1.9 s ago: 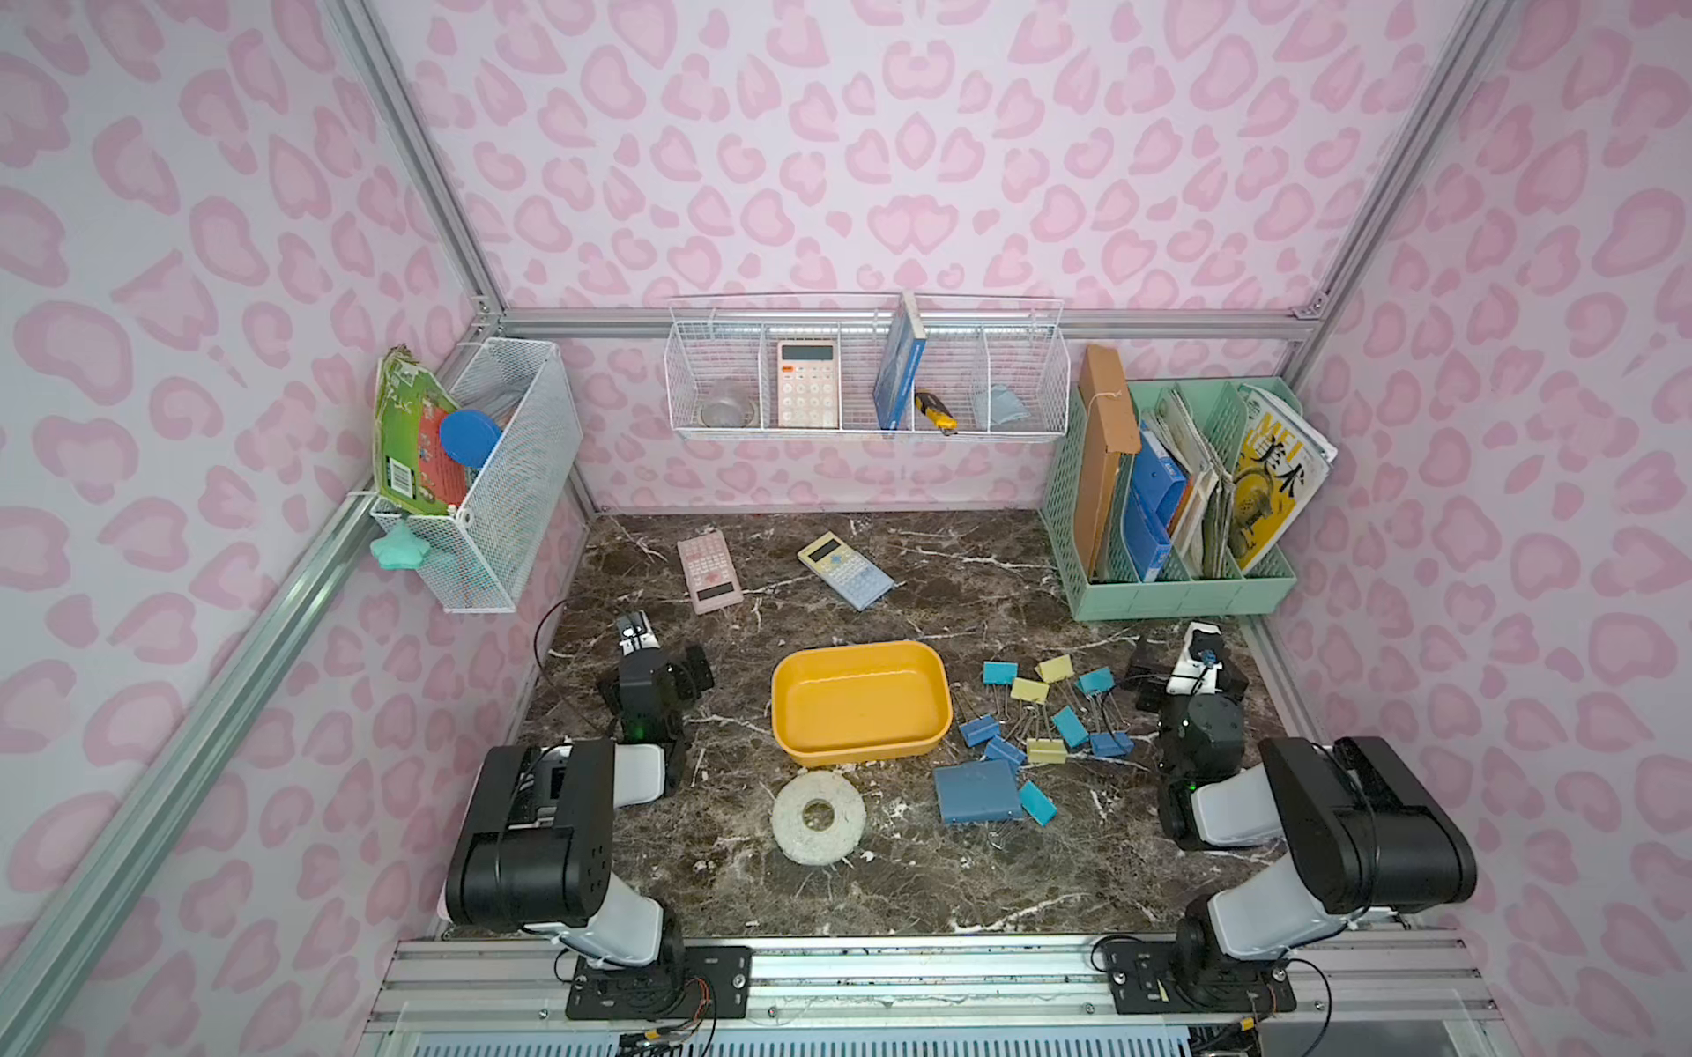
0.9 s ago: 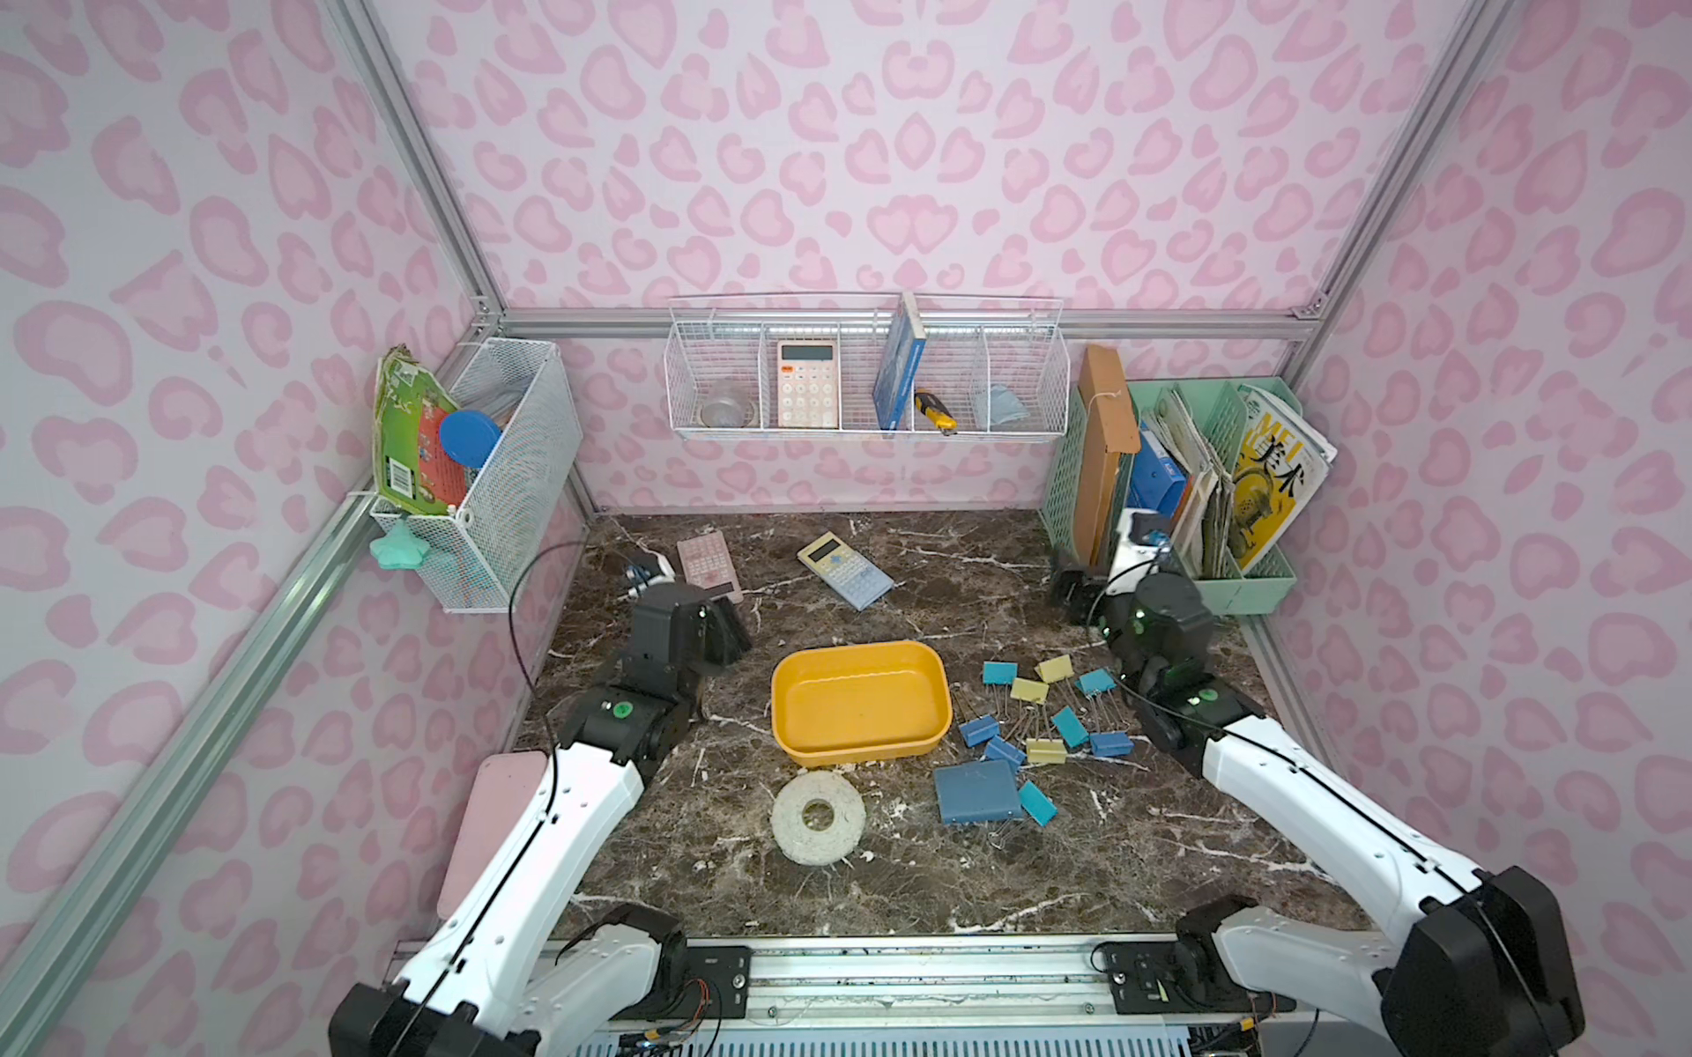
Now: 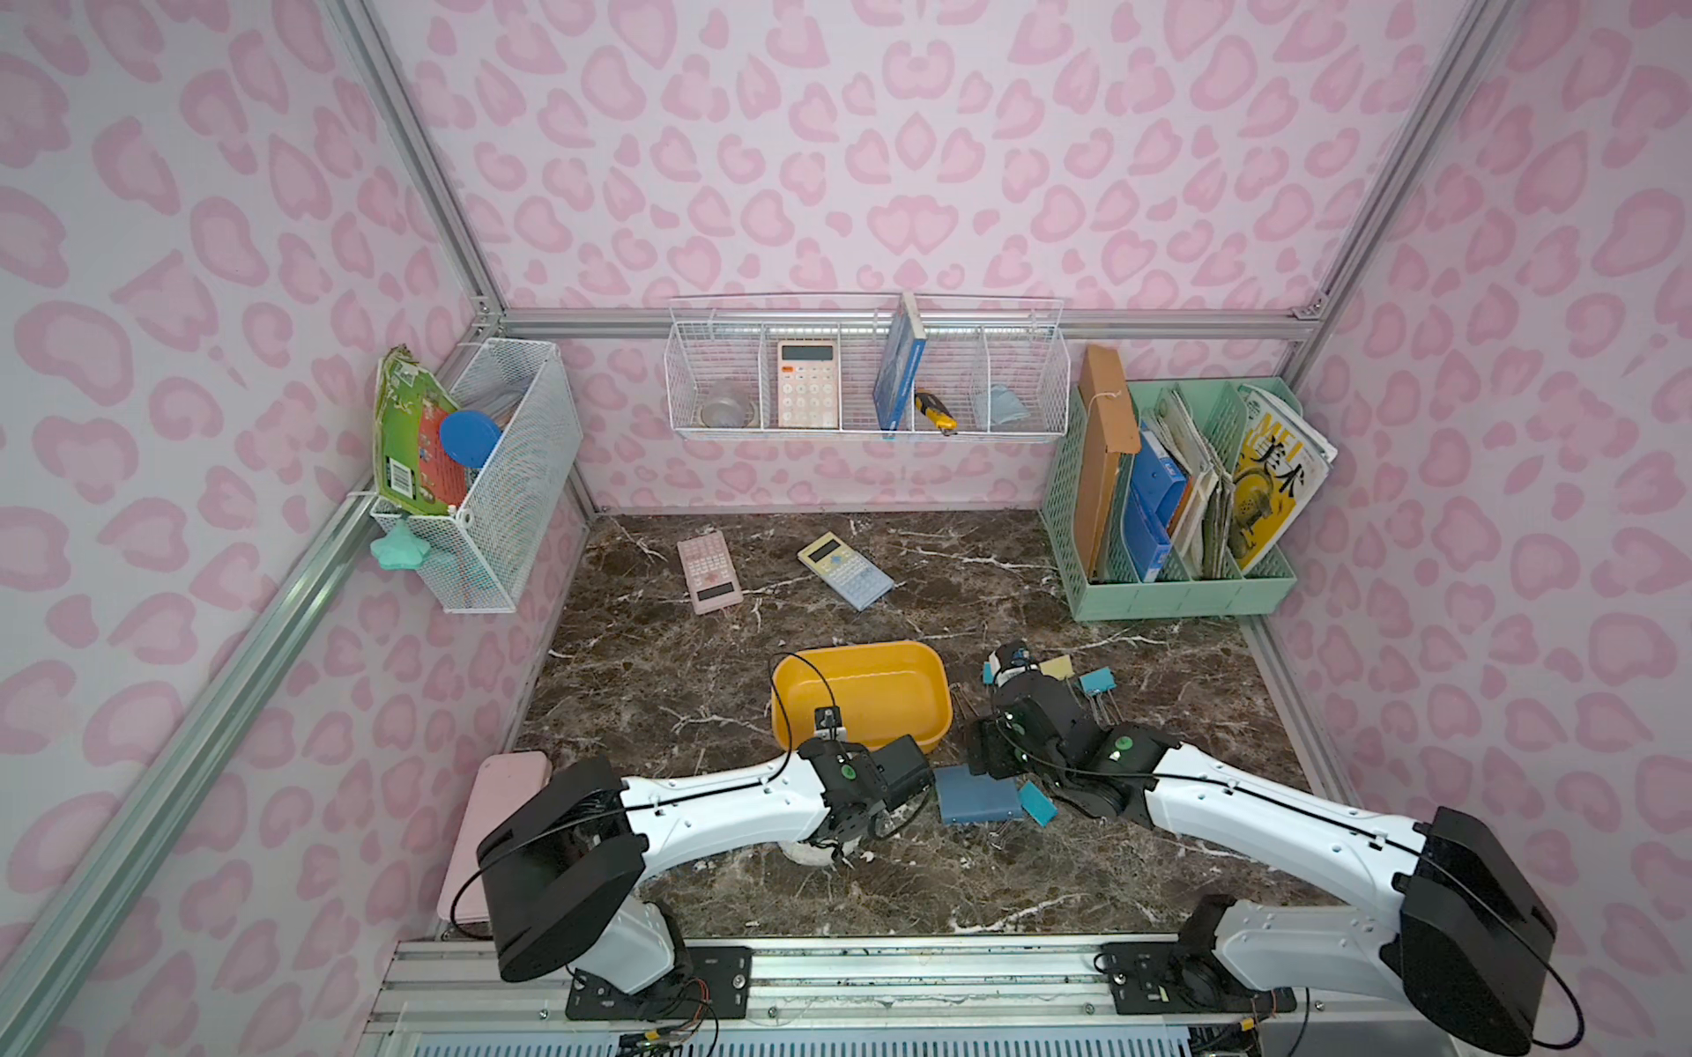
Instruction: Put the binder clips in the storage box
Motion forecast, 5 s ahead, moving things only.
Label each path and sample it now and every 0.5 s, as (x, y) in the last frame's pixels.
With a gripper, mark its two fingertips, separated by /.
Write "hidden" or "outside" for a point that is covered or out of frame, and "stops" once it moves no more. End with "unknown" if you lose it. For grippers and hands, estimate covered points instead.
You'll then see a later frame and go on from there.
white tape roll: (817, 817) (812, 814) hidden (738, 803) (716, 785) (699, 765) (679, 752) (675, 746) stops
blue wallet: (976, 793) (976, 793) (976, 793) (976, 793) (971, 784) (964, 772) (1112, 692) (1193, 722) (1206, 732) stops
robot's left gripper: (838, 804)/(840, 804) (810, 806)/(811, 806) (755, 804)/(756, 803) (723, 798)/(724, 797) (719, 768)/(720, 768) (702, 750)/(703, 749) (671, 725)/(672, 724) (667, 719)/(686, 701) (693, 661)/(725, 638) (777, 669)/(801, 655) (781, 691)/(805, 678)
robot's right gripper: (961, 731)/(1020, 718) (958, 749)/(1023, 732) (975, 796)/(1033, 783) (969, 794)/(1012, 785) (976, 797)/(1013, 790) (975, 773)/(978, 772) (1125, 682)/(1129, 683) (1217, 686)/(1247, 704) (1061, 634)/(1118, 639) (942, 653)/(978, 648) (919, 685)/(953, 678)

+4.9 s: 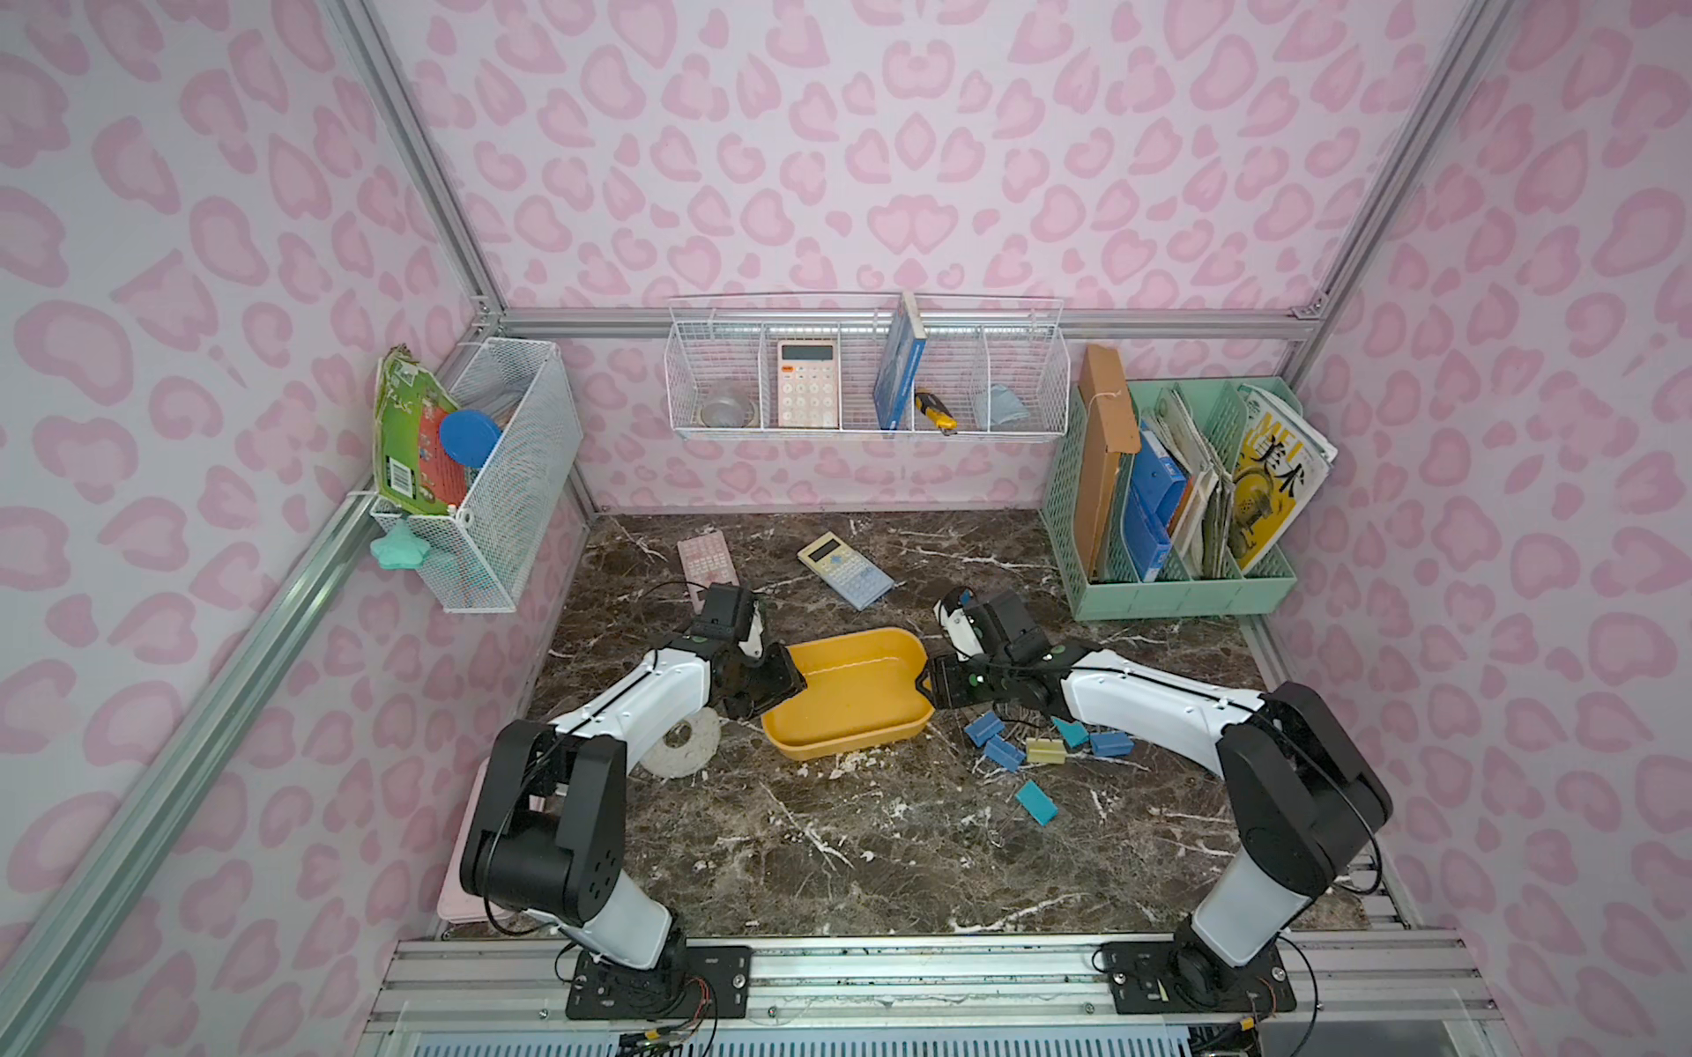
yellow storage box: (846, 692) (846, 692) (847, 692) (856, 740) (872, 783) stops
robot's left gripper: (782, 692)/(806, 679) (764, 681)/(790, 667) (759, 733)/(782, 721) (778, 780)/(801, 771) (788, 834)/(816, 826) (777, 827)/(815, 814) (765, 816)/(803, 803) (766, 805)/(803, 792) stops
robot's right gripper: (918, 683)/(952, 676) (912, 673)/(944, 667) (915, 686)/(938, 681) (918, 761)/(938, 754) (930, 818)/(970, 805) (1013, 764)/(1078, 772) (1021, 760)/(1088, 762) (1025, 750)/(1080, 752) (1023, 754)/(1071, 755) (1035, 745)/(1070, 747) (969, 730)/(1003, 718)

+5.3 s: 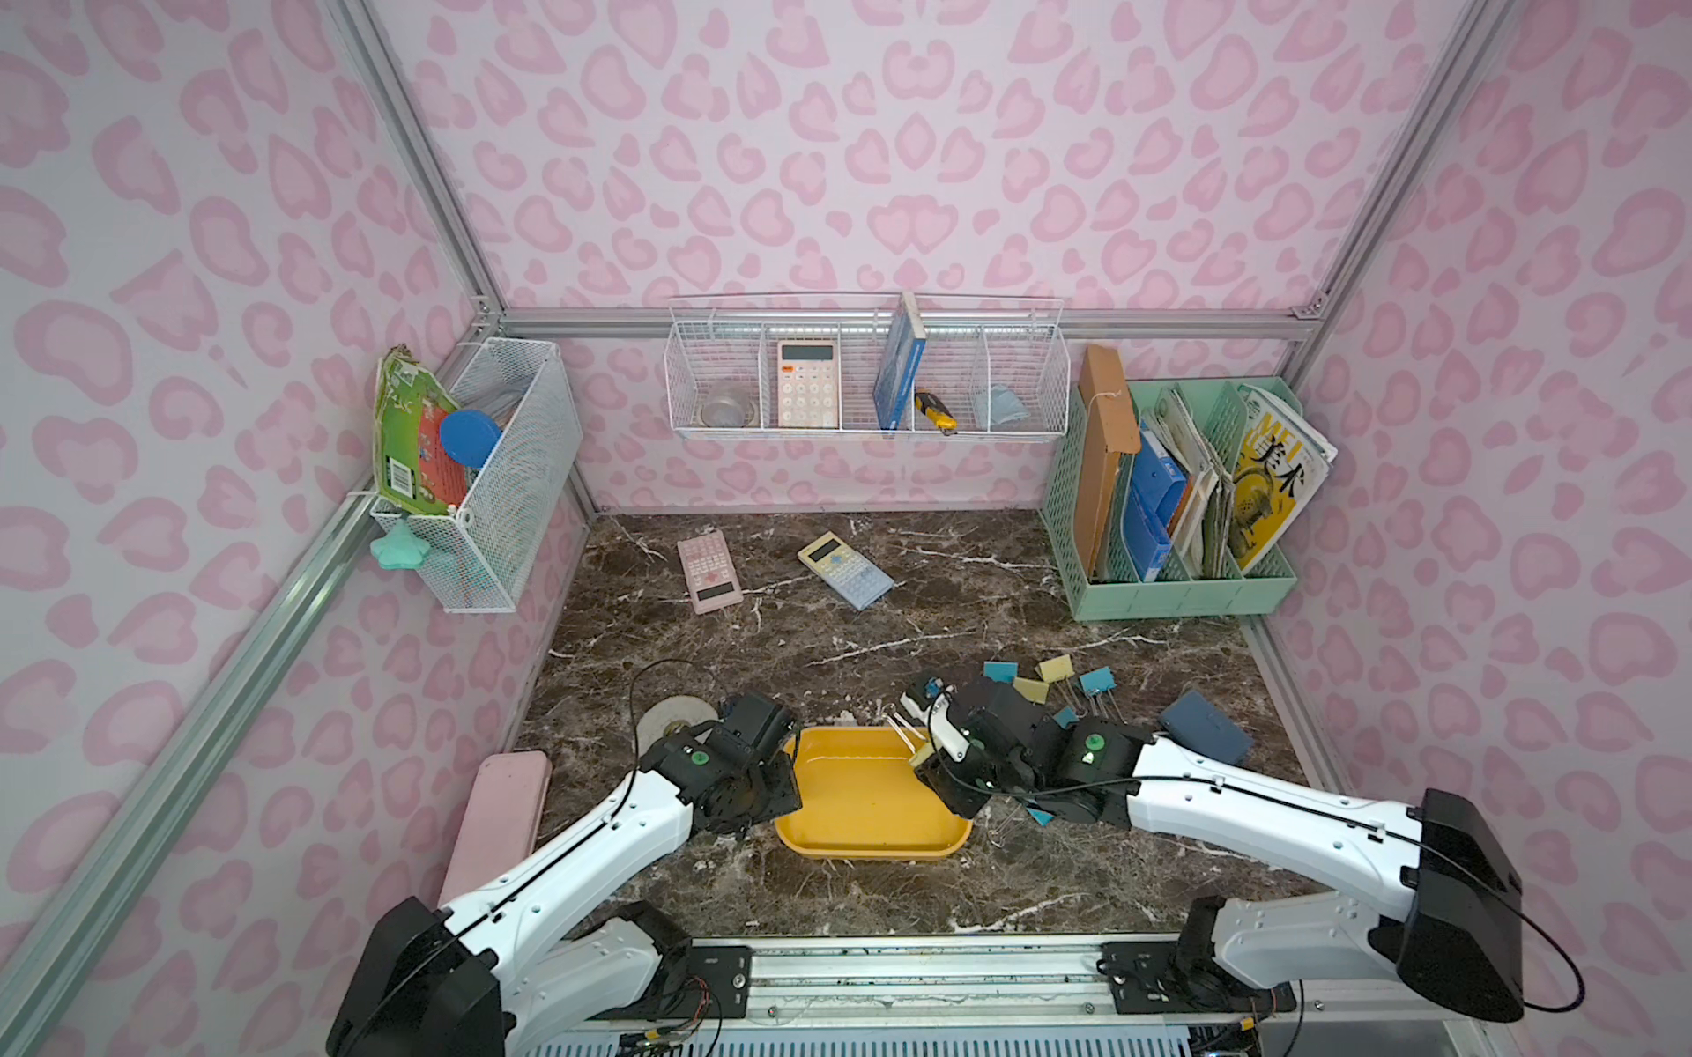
yellow binder clip: (917, 748) (892, 783) (907, 798) stops
robot's left gripper: (759, 801)/(796, 788) (754, 796)/(791, 783) (752, 794)/(789, 782) (754, 792)/(791, 780) (756, 792)/(792, 781) (757, 791)/(793, 781) (754, 792)/(790, 782) (753, 792)/(789, 781) (753, 793)/(788, 782) (754, 791)/(790, 781) (745, 769)/(781, 755)
robot's right gripper: (918, 772)/(944, 745) (904, 813)/(918, 778) (918, 825)/(932, 779) (910, 752)/(938, 702) (1020, 678)/(1073, 679) (1010, 676)/(1062, 686) (1010, 677)/(1057, 686) (1011, 682)/(1049, 688) (1014, 666)/(1048, 671) (1016, 630)/(1051, 629) (882, 685)/(908, 658)

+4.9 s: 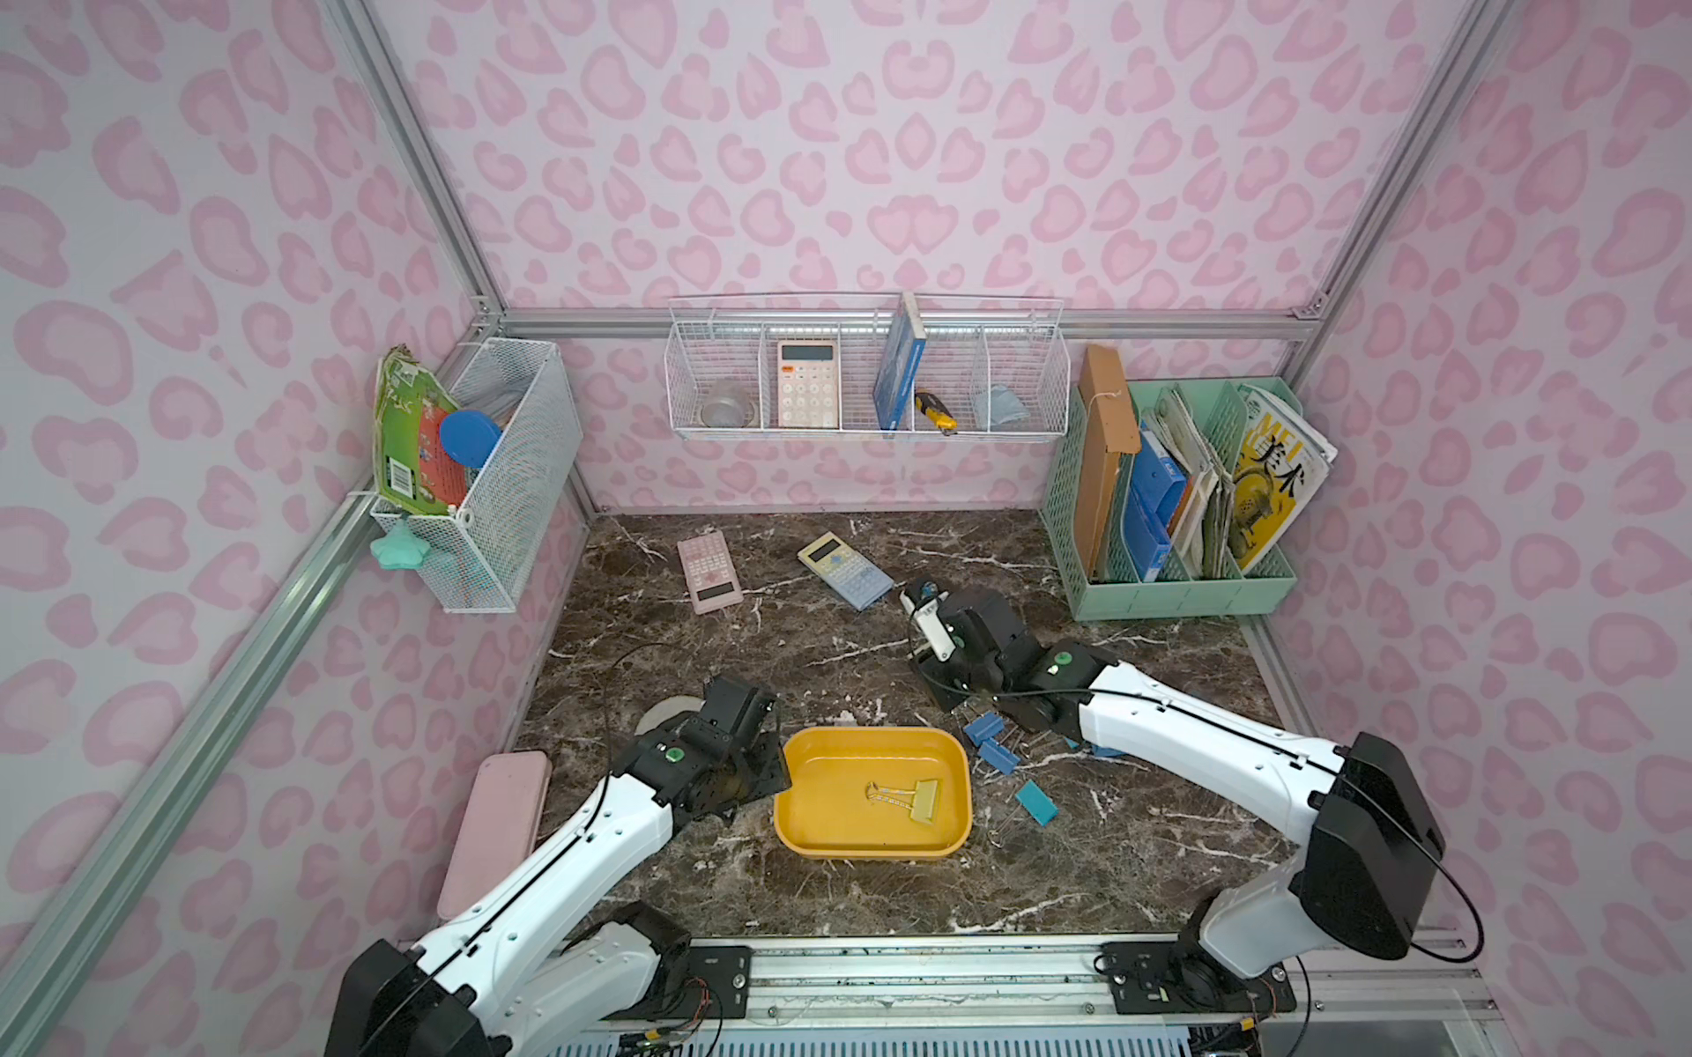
yellow binder clip: hidden (833, 735) hidden hidden (830, 830) stops
robot's left gripper: (750, 775)/(786, 762) (723, 774)/(758, 755) (717, 782)/(752, 764) (717, 781)/(752, 762) (730, 777)/(765, 759) (781, 794)/(812, 783) stops
robot's right gripper: (914, 662)/(943, 642) (823, 756)/(837, 720) (806, 824)/(811, 783) (819, 845)/(821, 797) (838, 773)/(853, 714) (998, 626)/(1048, 618) (1018, 659)/(1072, 650) (1030, 665)/(1082, 655) (1034, 659)/(1070, 654) stops

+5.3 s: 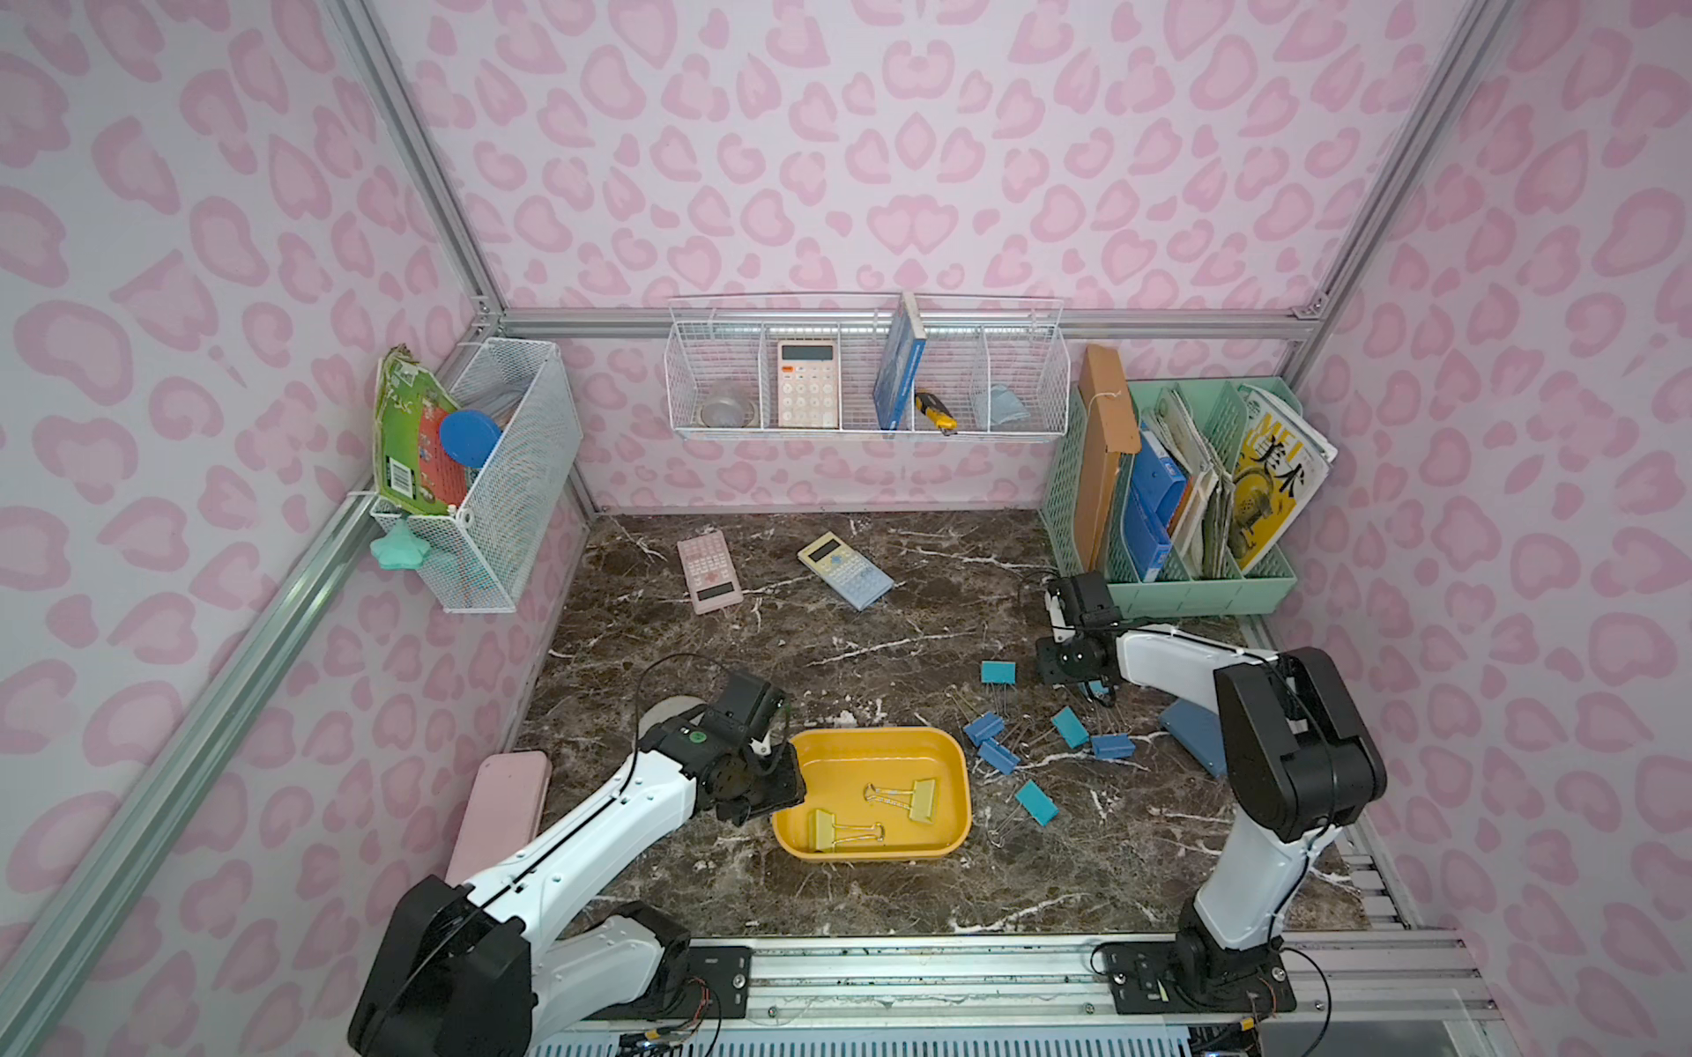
robot's right gripper: (1042, 665)/(1071, 661) (1045, 658)/(1074, 655) (964, 648)/(991, 636) (857, 739)/(876, 711) (833, 800)/(846, 769) (823, 833)/(831, 800) (823, 832)/(835, 783) (907, 700)/(940, 668) (978, 664)/(1029, 663) stops

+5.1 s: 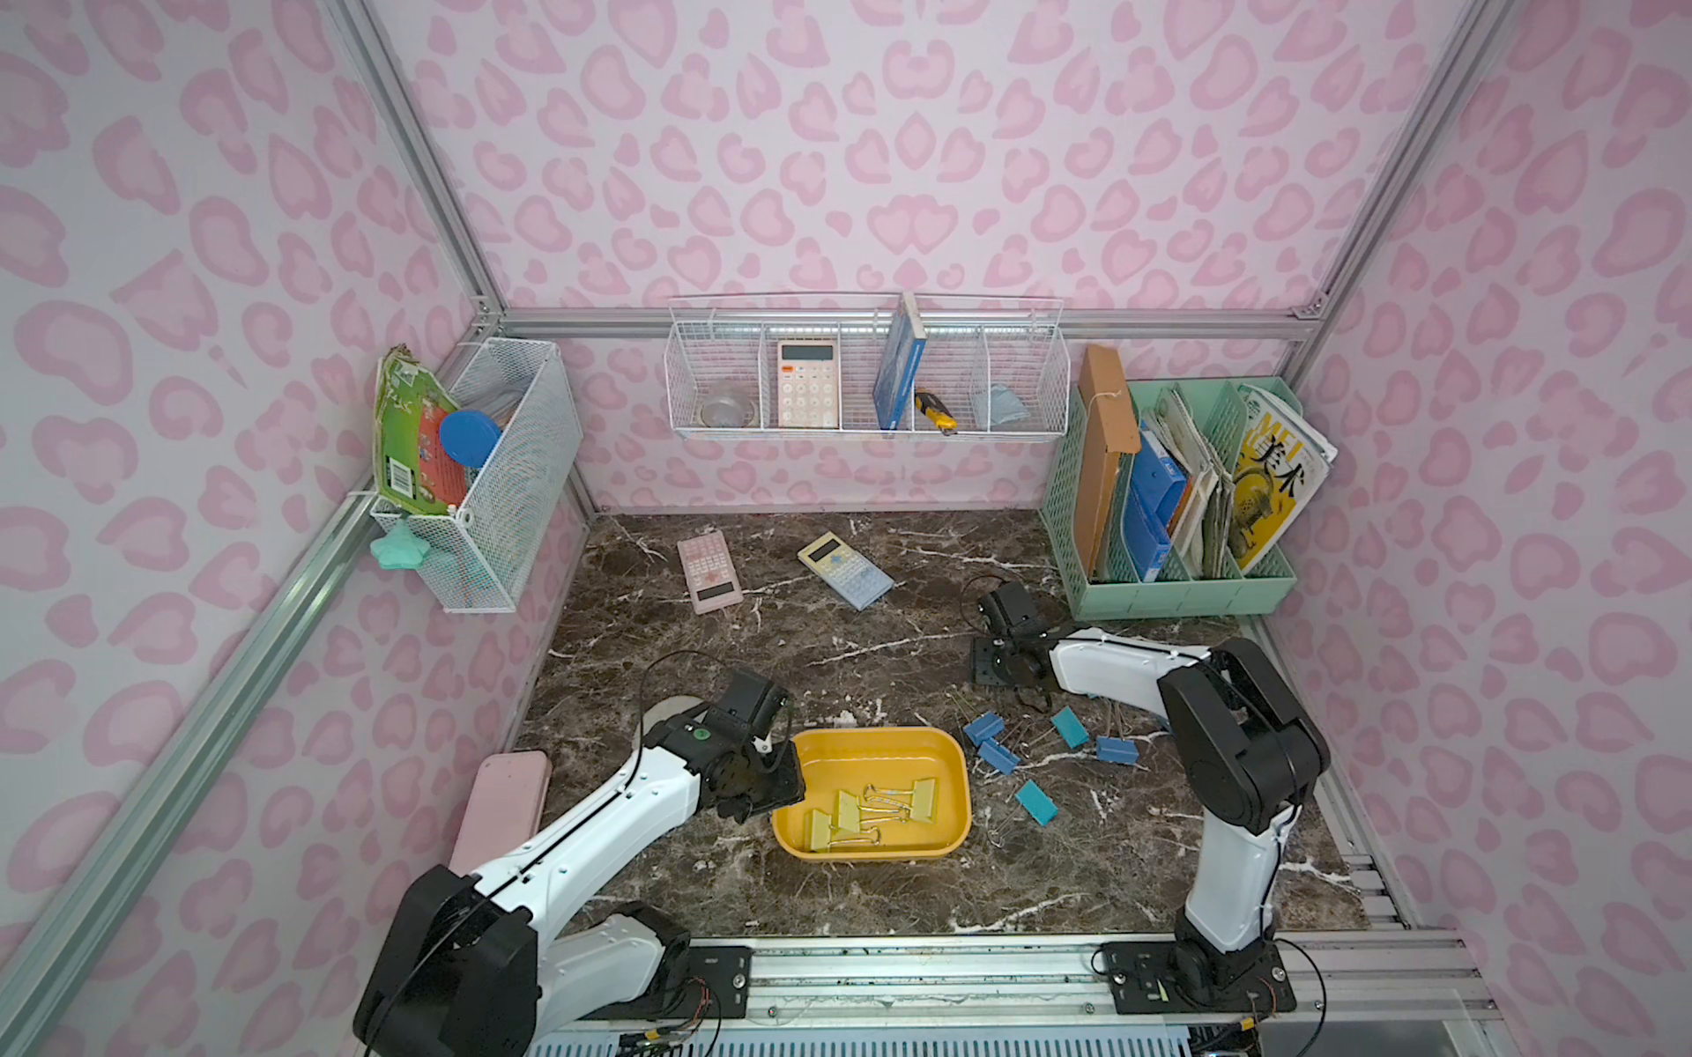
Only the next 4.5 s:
robot's right gripper: (976, 663)/(1014, 665) (980, 660)/(1010, 660) (931, 652)/(960, 637) (826, 749)/(839, 715) (808, 792)/(814, 756) (810, 789)/(817, 737) (864, 708)/(890, 659) (1042, 650)/(1099, 650) (1081, 678)/(1138, 670) (1078, 678)/(1126, 671)

